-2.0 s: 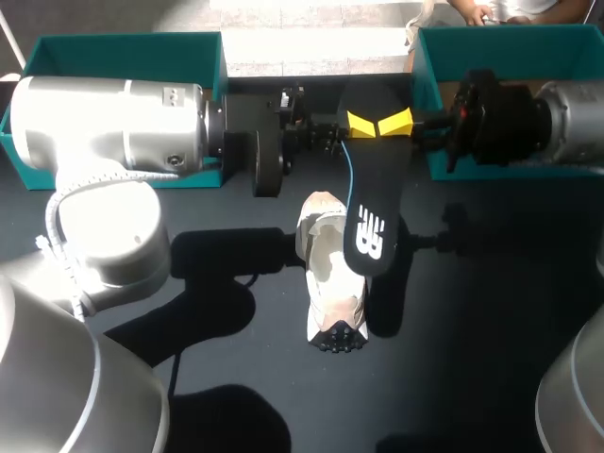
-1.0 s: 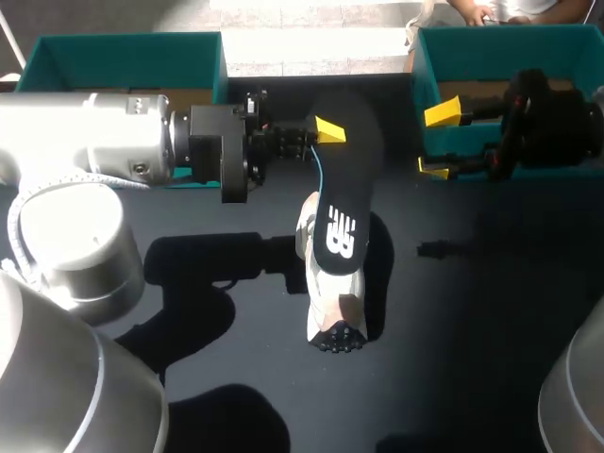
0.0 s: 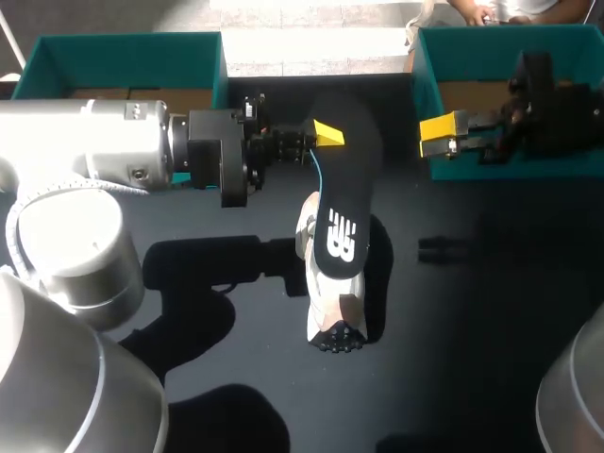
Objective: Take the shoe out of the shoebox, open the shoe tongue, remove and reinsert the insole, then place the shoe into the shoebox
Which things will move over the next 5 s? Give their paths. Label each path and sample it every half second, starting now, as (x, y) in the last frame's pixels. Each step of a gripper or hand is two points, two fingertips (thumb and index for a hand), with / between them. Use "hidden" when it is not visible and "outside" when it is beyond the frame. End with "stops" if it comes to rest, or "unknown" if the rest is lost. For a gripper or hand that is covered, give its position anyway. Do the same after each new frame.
black insole with white logo: (345, 185) (345, 185) (345, 185) (345, 191) (337, 219) (320, 265) (319, 280) (319, 289) (314, 302) (310, 315) (308, 314)
robot's left gripper: (341, 145)/(341, 149) (341, 145)/(341, 149) (341, 145)/(341, 149) (340, 143)/(340, 147) (336, 172)/(336, 177) (320, 238)/(320, 242) (321, 263)/(321, 267) (322, 262)/(322, 266) (315, 270)/(314, 274) (308, 291)/(308, 295) (306, 290)/(306, 294)
robot's right gripper: (419, 138)/(420, 153) (416, 145)/(426, 141) (419, 165)/(432, 129) (420, 181)/(436, 134) (422, 216)/(431, 161) (422, 248)/(425, 191) (418, 266)/(421, 209) (417, 264)/(419, 208) (421, 272)/(420, 215) (410, 283)/(404, 230) (391, 294)/(386, 242)

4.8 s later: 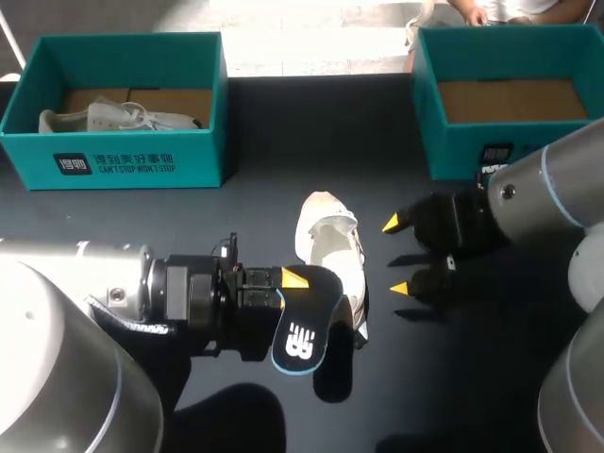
black insole with white logo: (308, 317) (310, 310) (310, 308) (323, 308) (336, 308) (339, 303) (339, 296) (340, 290) (339, 284) (339, 278) (338, 268)
human hand: (487, 16)/(482, 25) (498, 20)/(485, 26) (499, 22)/(485, 26) (499, 21)/(485, 26) (498, 20)/(484, 26) (498, 20)/(484, 26) (497, 20)/(483, 26) (497, 21)/(482, 26) (495, 20)/(481, 26) (493, 19)/(480, 26) (489, 18)/(480, 26)
robot's left gripper: (306, 291)/(306, 295) (309, 287)/(308, 291) (309, 284)/(309, 288) (317, 278)/(316, 282) (335, 288)/(335, 291) (331, 285)/(331, 289) (327, 271)/(326, 275) (332, 269)/(331, 273) (333, 258)/(331, 279) (331, 277)/(330, 280) (330, 270)/(329, 273)

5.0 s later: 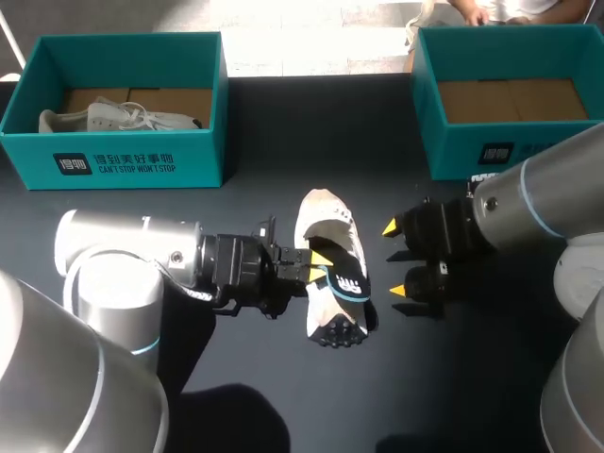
black insole with white logo: (338, 268) (339, 268) (338, 263) (337, 259) (336, 256) stops
robot's left gripper: (330, 270)/(329, 273) (333, 260)/(331, 278) (331, 280)/(331, 281) (332, 270)/(331, 274) (334, 270)/(332, 284) (327, 274)/(326, 276) (341, 252)/(338, 276) (333, 277)/(333, 280) (341, 262)/(335, 287) (333, 229)/(313, 280) (341, 205)/(305, 248)

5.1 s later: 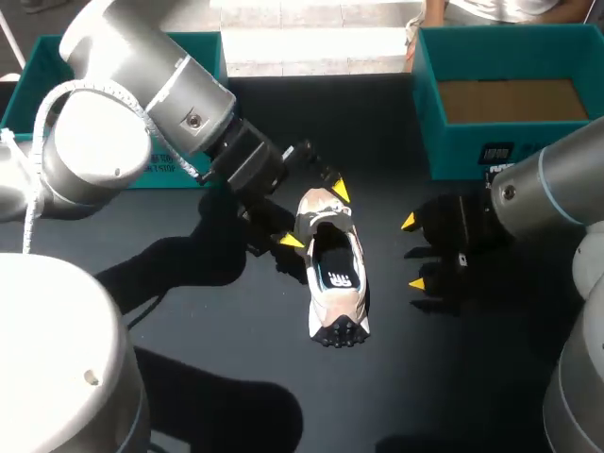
robot's left gripper: (343, 205)/(304, 246) (346, 208)/(300, 242) (342, 213)/(293, 242) (325, 219)/(290, 229) (316, 243)/(315, 243) (331, 272)/(330, 272) (334, 290)/(333, 290) (344, 286)/(343, 286) (343, 304)/(342, 304) (343, 292)/(342, 292) (331, 258)/(330, 258)
robot's right gripper: (412, 286)/(405, 236) (457, 256)/(444, 207) (505, 215)/(489, 165) (518, 211)/(501, 160) stops

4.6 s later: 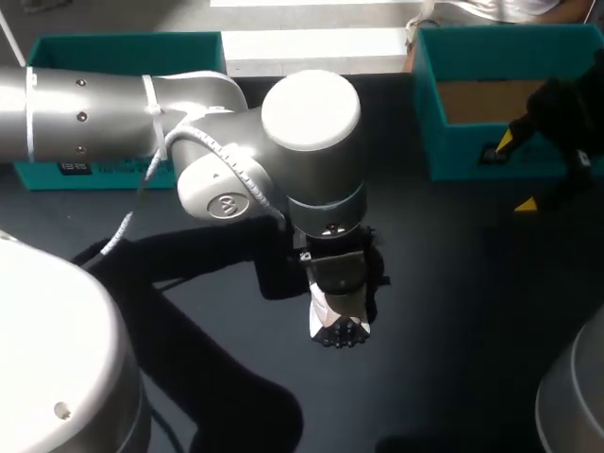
robot's left gripper: (341, 283)/(340, 283) (330, 259)/(329, 259) (350, 256)/(318, 262) (356, 251)/(306, 260) (358, 231)/(306, 240) (346, 213)/(298, 219) (338, 230)/(311, 233) (344, 239)/(315, 242) (348, 234)/(315, 246) (353, 221)/(310, 252) (336, 233)/(312, 280)

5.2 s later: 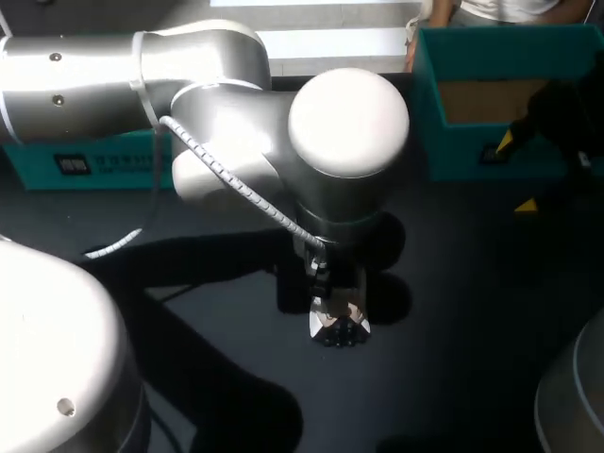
white and pink sneaker: (332, 267) (332, 267) (332, 267) (333, 265) (320, 238) (299, 204) (267, 162) (191, 109) (121, 66) (106, 61) (69, 38)
robot's left gripper: (337, 240)/(322, 292) (339, 275)/(339, 319) (340, 292)/(345, 335) (345, 325)/(347, 338) (322, 311)/(323, 319) (291, 260)/(291, 268) (272, 238)/(271, 246) (175, 154)/(173, 161) (107, 131)/(105, 137) (97, 131)/(95, 137) (48, 105)/(45, 111)

